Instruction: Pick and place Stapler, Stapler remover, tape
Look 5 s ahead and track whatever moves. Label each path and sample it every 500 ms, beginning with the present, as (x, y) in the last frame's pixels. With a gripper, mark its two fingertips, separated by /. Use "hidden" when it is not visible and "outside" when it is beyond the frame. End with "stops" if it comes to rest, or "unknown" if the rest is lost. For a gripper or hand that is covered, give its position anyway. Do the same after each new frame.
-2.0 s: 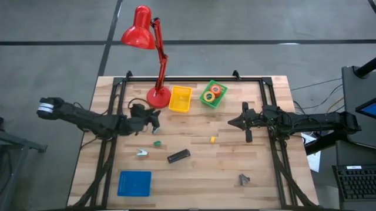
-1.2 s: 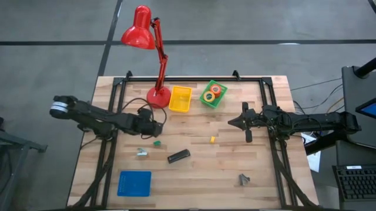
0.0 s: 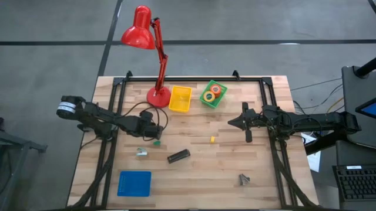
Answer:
light blue staple remover: hidden hidden (161, 121) (167, 112) (176, 102) (180, 102) stops
robot's left gripper: (150, 123)/(154, 124) (152, 124)/(153, 124) (157, 119)/(157, 119) (164, 107)/(164, 107) (175, 98)/(175, 98) (178, 99)/(178, 100) (178, 98)/(181, 99) (182, 100)/(186, 103) (171, 118)/(173, 122) (155, 134)/(156, 139) (147, 144)/(147, 148)

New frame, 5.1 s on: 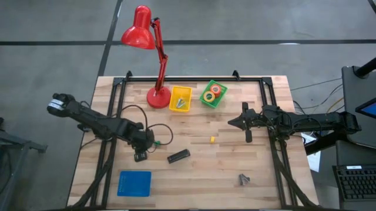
light blue staple remover: hidden (142, 152) (142, 152) (144, 152) (145, 152) (147, 152) (149, 150) (158, 131) (169, 108) (177, 96) (180, 100)
robot's left gripper: (145, 145)/(145, 149) (140, 145)/(141, 148) (141, 147)/(141, 149) (142, 148)/(142, 149) (144, 148)/(144, 149) (144, 148)/(145, 150) (146, 151)/(146, 151) (160, 129)/(160, 129) (160, 94)/(160, 95) (175, 94)/(175, 94) (178, 93)/(179, 93)

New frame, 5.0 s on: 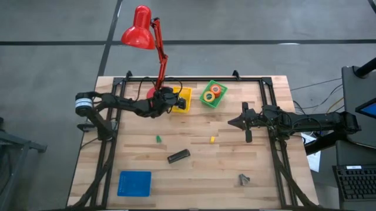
robot's left gripper: (178, 93)/(179, 93) (190, 97)/(191, 98) (209, 110)/(210, 110) (222, 126)/(222, 127) stops
robot's right gripper: (228, 123)/(228, 123) (228, 123)/(228, 123) (228, 123)/(228, 123) (228, 125)/(228, 124) (237, 149)/(237, 149) (244, 170)/(244, 170) (247, 179)/(247, 177) (248, 183)/(249, 178) (252, 176)/(254, 171) (253, 178)/(254, 174) (252, 178)/(253, 174)

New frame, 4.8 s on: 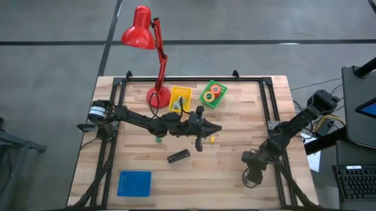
dark gray staple remover: (248, 179) (247, 179) (247, 178) (246, 177) (241, 173) (234, 168) (231, 161) (230, 159) (230, 158) stops
robot's left gripper: (222, 126)/(222, 127) (222, 126)/(222, 127) (222, 126)/(222, 127) (222, 126)/(222, 127) (222, 127)/(222, 128) (221, 144)/(221, 145) (223, 149)/(221, 156) (233, 155)/(231, 161) stops
robot's right gripper: (253, 178)/(254, 174) (252, 181)/(253, 177) (253, 179)/(253, 178) (251, 178)/(251, 177) (246, 173)/(246, 173) (240, 166)/(240, 166) (237, 158)/(237, 158) (236, 157)/(236, 157) (235, 155)/(235, 155) (234, 154)/(234, 154) (235, 152)/(235, 152)

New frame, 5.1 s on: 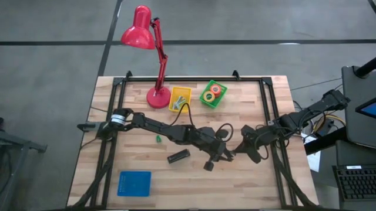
dark gray staple remover: (230, 155) (230, 155) (223, 149) hidden hidden hidden hidden (181, 100) stops
robot's left gripper: (232, 157)/(231, 161) (232, 158)/(232, 158) (225, 155)/(225, 155) (212, 131)/(212, 131) (199, 109)/(199, 109) (188, 96)/(188, 97) (186, 95)/(187, 95) (189, 98)/(190, 100) (195, 142)/(196, 148) (179, 149)/(182, 157) (180, 151)/(183, 159)
robot's right gripper: (235, 152)/(235, 152) (235, 151)/(235, 151) (236, 151)/(236, 149) (235, 148)/(236, 143) (232, 146)/(233, 142) (230, 142)/(231, 138) (227, 142)/(228, 139) (227, 143)/(228, 140) (227, 145)/(228, 142) stops

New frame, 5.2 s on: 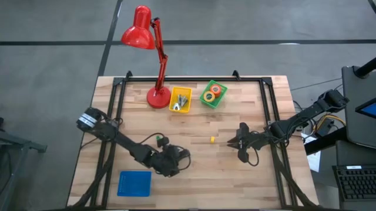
black stapler: (179, 156) (179, 156) (179, 165) (159, 176) (137, 179) hidden hidden hidden (139, 179) stops
robot's left gripper: (180, 151)/(183, 159) (182, 154)/(183, 158) (182, 162)/(183, 167) (161, 173)/(162, 178) (140, 176)/(141, 181) (136, 176)/(138, 181) (139, 177)/(141, 182) (138, 174)/(142, 182) (153, 150)/(158, 157) (154, 134)/(160, 138) (157, 135)/(163, 138)

